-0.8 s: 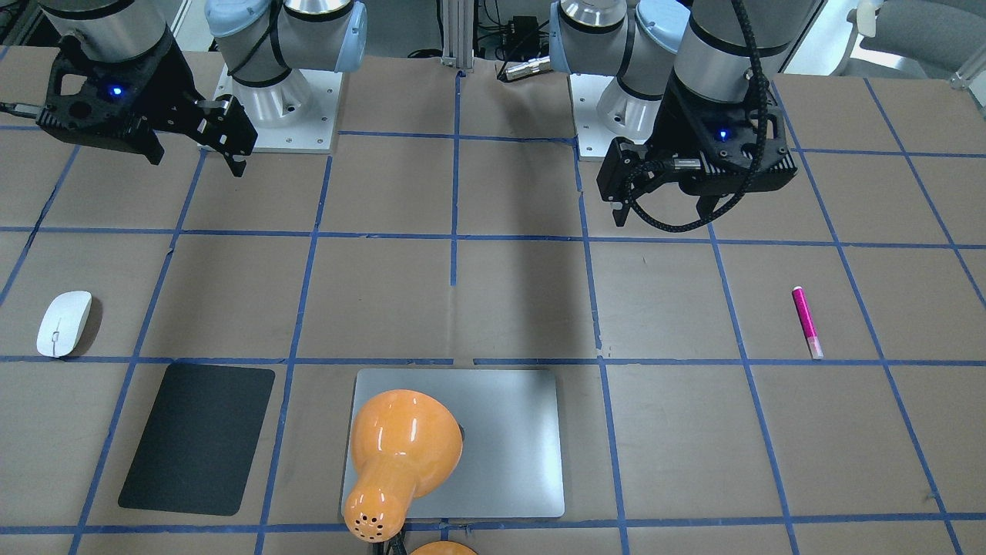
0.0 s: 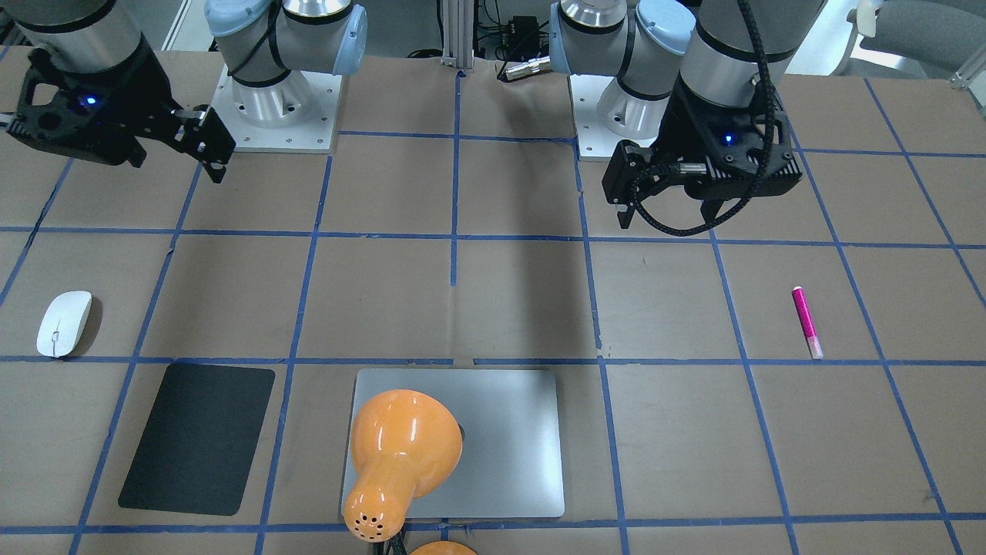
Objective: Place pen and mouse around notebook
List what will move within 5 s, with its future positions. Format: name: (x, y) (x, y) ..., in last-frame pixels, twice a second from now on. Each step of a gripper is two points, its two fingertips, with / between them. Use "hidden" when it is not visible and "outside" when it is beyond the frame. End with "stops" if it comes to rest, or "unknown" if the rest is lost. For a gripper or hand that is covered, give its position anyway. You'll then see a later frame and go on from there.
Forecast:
pink pen: (806, 322) (806, 322) (806, 322) (806, 322) (806, 322) (794, 323) (776, 323) (758, 324) (633, 310) (505, 296) (460, 296)
robot's left gripper: (701, 218)/(625, 223) (755, 268)/(688, 273) (813, 300)/(758, 298) (826, 314)/(777, 310) (823, 315)/(780, 313) (810, 320)/(793, 320) (808, 320)/(799, 320) (766, 320)/(757, 322) (633, 319)/(626, 324) (505, 294)/(501, 302) (455, 294)/(453, 302)
robot's right gripper: (219, 178)/(146, 164) (102, 214)/(34, 191) (36, 268)/outside (23, 309)/outside (46, 337)/outside (67, 339)/(7, 335) (80, 338)/(21, 335) (90, 336)/(33, 333) (94, 334)/(39, 331) stops

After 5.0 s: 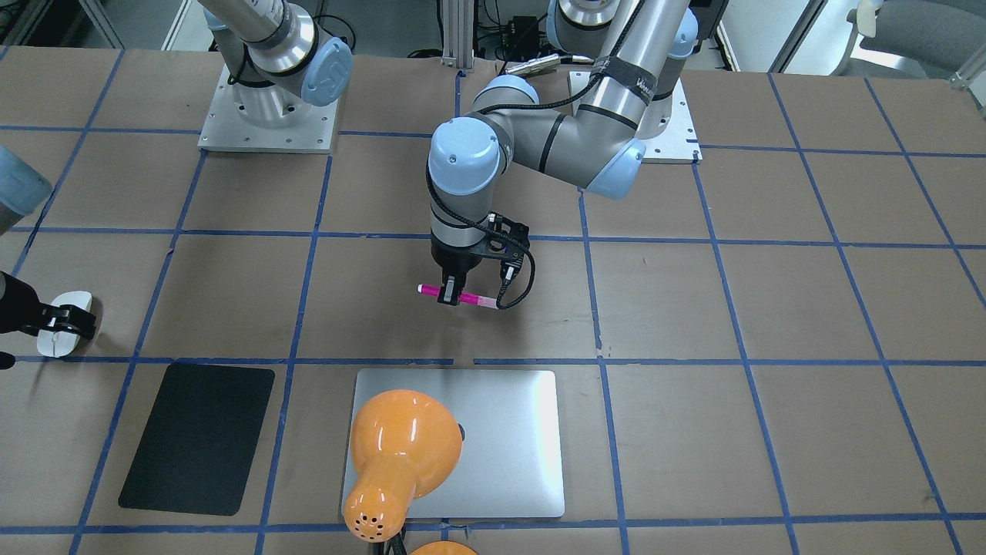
white computer mouse: (63, 324) (63, 324) (63, 324) (82, 352) (106, 385) (129, 419) (156, 431) (185, 438) (194, 441) stops
robot's left gripper: (454, 294)/(452, 303) (446, 287)/(437, 321) (462, 257)/(423, 297) (581, 196)/(516, 213) (659, 194)/(584, 190) (668, 197)/(592, 192) stops
robot's right gripper: (91, 333)/(41, 330) (89, 332)/(46, 330) (82, 333)/(46, 330) (68, 342)/(30, 340) (86, 378)/(45, 373) (140, 425)/(101, 418) (198, 457)/(161, 448) (213, 451)/(174, 441) (212, 449)/(153, 435) (204, 359)/(136, 345) (240, 228)/(166, 219)

